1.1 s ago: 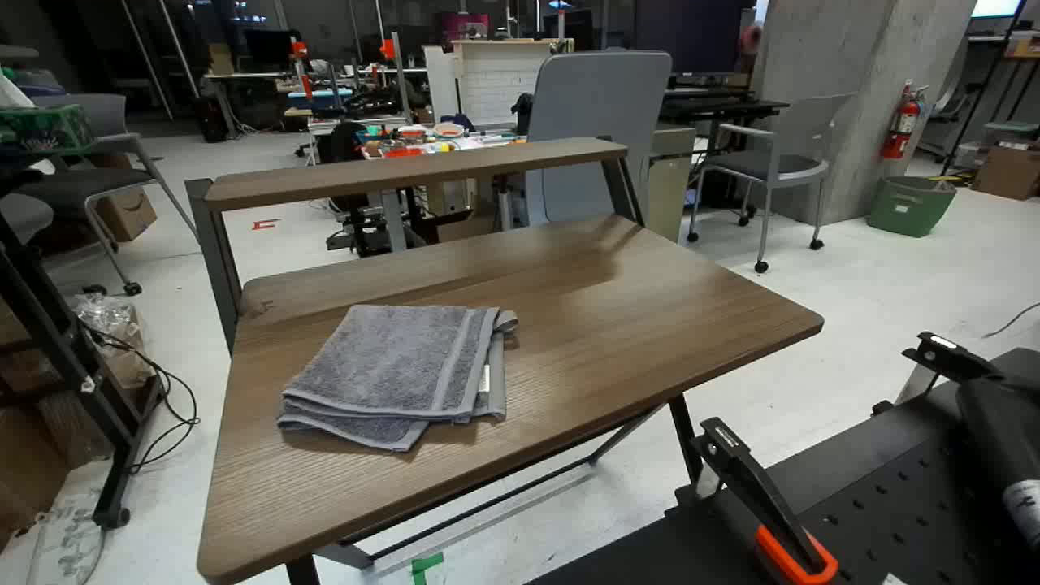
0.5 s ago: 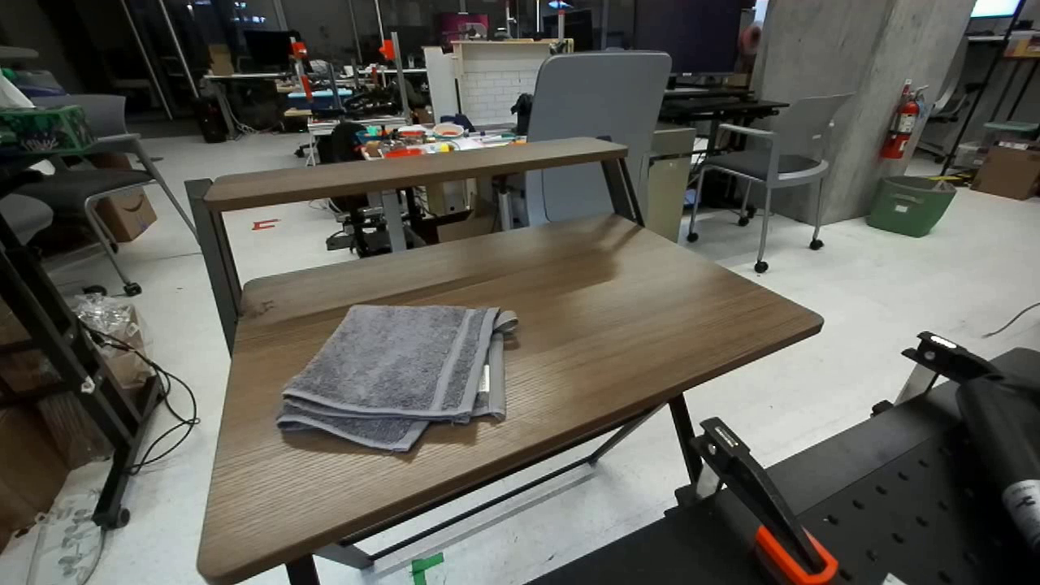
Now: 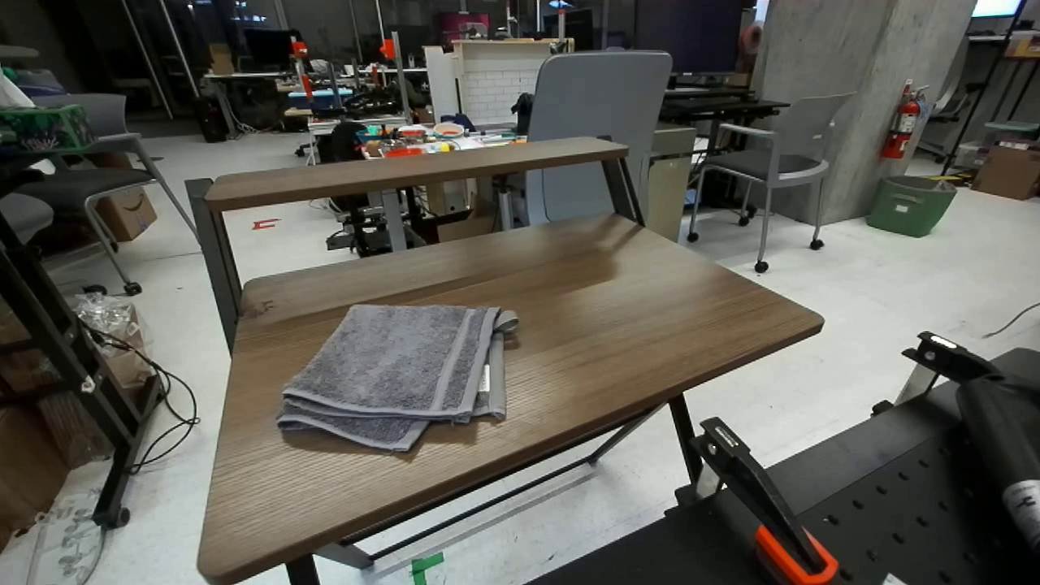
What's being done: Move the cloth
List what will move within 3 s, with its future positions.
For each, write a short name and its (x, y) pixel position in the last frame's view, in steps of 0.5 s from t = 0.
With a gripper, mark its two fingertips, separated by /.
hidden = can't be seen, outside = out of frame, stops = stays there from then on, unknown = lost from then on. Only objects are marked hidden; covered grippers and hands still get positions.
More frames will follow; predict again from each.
gray folded cloth: (401, 370) (401, 370) (401, 370) (401, 370) (401, 370) (429, 351) (512, 309)
gripper: outside (742, 117)/(643, 121) (592, 241)/(497, 253) (506, 302)/(410, 312) (480, 352)/(390, 367) (496, 350)/(414, 363) (566, 314)/(495, 323)

